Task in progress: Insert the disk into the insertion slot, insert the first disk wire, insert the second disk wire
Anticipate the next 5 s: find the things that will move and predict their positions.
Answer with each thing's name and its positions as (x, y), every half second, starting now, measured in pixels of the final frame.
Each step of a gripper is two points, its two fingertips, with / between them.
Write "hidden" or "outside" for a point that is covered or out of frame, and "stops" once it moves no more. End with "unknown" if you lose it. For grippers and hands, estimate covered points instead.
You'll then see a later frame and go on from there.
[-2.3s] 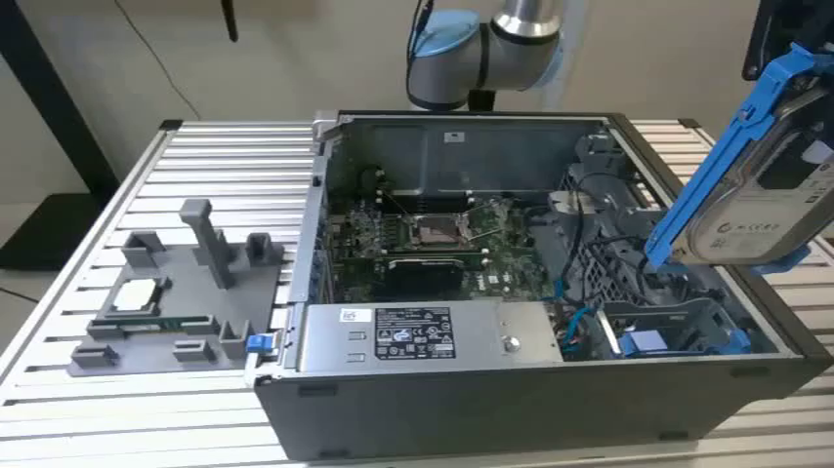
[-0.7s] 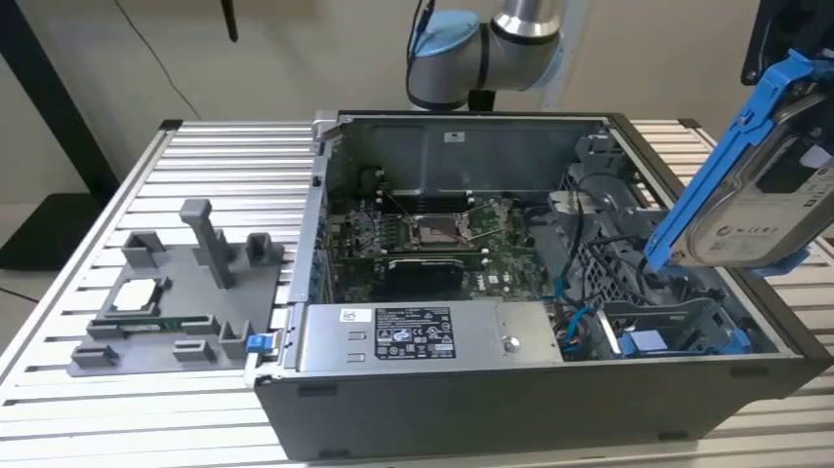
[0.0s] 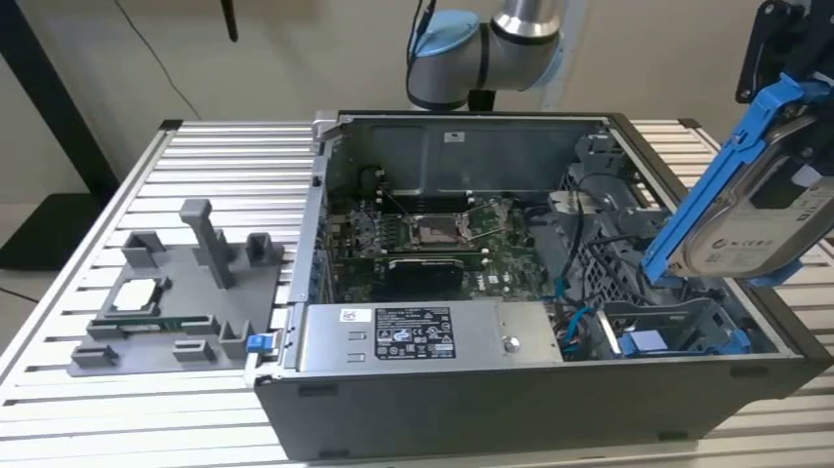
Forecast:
hard disk in blue caddy: (769, 192) (762, 202) (759, 207) (758, 209) (758, 209) (754, 215) (747, 223) (738, 233) (732, 238) stops
gripper: (724, 141)/(815, 224) (718, 151)/(810, 235) (717, 158)/(809, 244) (717, 158)/(809, 244) (717, 158)/(809, 244) (715, 162)/(806, 248) (708, 172)/(796, 259) (701, 181)/(784, 267) (697, 188)/(777, 274) stops

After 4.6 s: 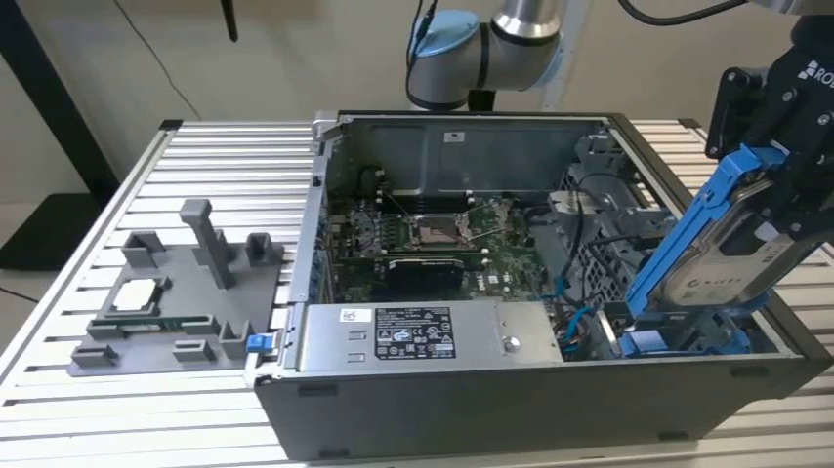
hard disk in blue caddy: (732, 238) (730, 237) (729, 237) (726, 238) (720, 243) (714, 247) (709, 251) (704, 255) (699, 258) stops
gripper: (696, 188)/(777, 274) (694, 187)/(774, 273) (693, 187)/(772, 272) (691, 189)/(768, 273) (685, 193)/(759, 279) (681, 200)/(751, 285) (679, 204)/(748, 290) (675, 209)/(740, 294) (670, 214)/(733, 300) stops

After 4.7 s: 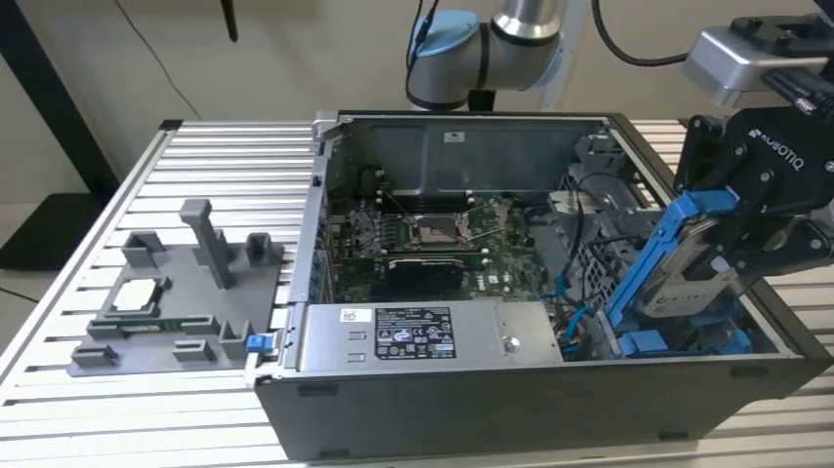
gripper: (668, 216)/(729, 302) (669, 213)/(731, 298) (671, 216)/(734, 302) (669, 222)/(730, 307) (674, 213)/(738, 299) (677, 210)/(741, 296) (696, 258)/(696, 258) (699, 253)/(699, 253) (706, 254)/(706, 254) stops

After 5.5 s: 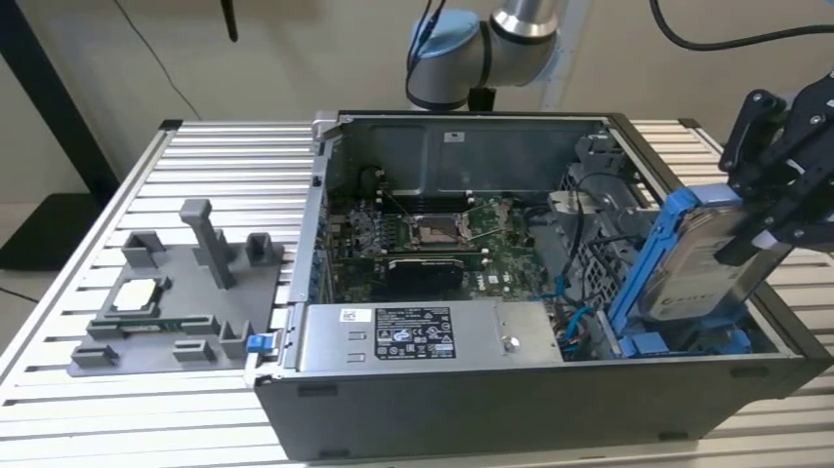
hard disk in blue caddy: (700, 259) (704, 258) (709, 257) (706, 255) (706, 253) (709, 252) (706, 256) (701, 260) (693, 273) (679, 300) (663, 331)
gripper: (715, 248)/(715, 248) (722, 247)/(722, 247) (724, 247)/(724, 247) (724, 245)/(724, 245) (717, 244)/(717, 244) (724, 245)/(724, 245) (721, 247)/(721, 247) (716, 253)/(716, 253) (711, 261)/(711, 261) (695, 213)/(763, 298) (707, 194)/(781, 279)

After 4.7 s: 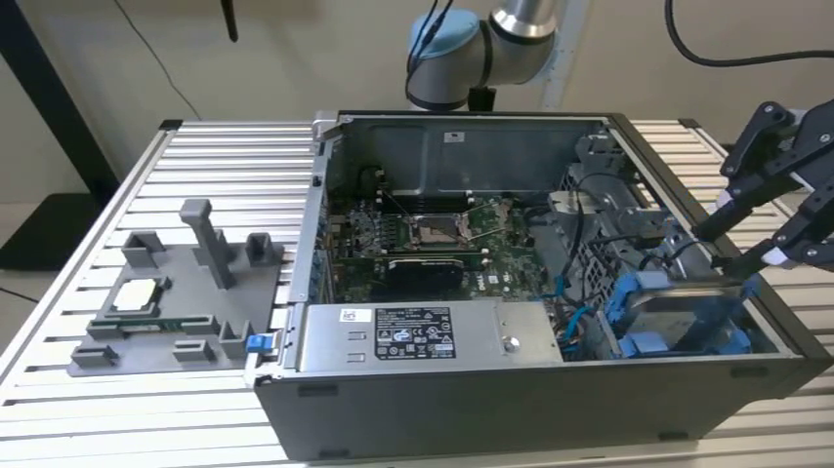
hard disk in blue caddy: (670, 320) (658, 338) (653, 346) stops
gripper: (700, 205)/(770, 290) (704, 192)/(778, 277) (687, 195)/(757, 280) (676, 198)/(743, 283) (672, 200)/(738, 285) (679, 202)/(747, 286) (687, 202)/(756, 286) (688, 202)/(758, 286) (686, 202)/(755, 286) stops

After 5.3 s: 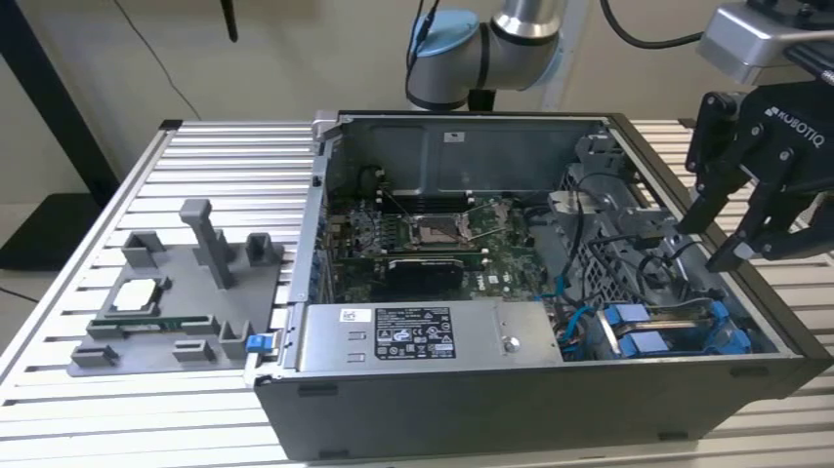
gripper: (681, 201)/(748, 284) (674, 201)/(739, 283) (664, 198)/(726, 277) (663, 197)/(725, 277) (659, 197)/(720, 276) (654, 198)/(714, 276) (649, 198)/(707, 274) (642, 198)/(697, 272) (636, 200)/(688, 273) (632, 201)/(683, 274) (640, 225)/(662, 256)

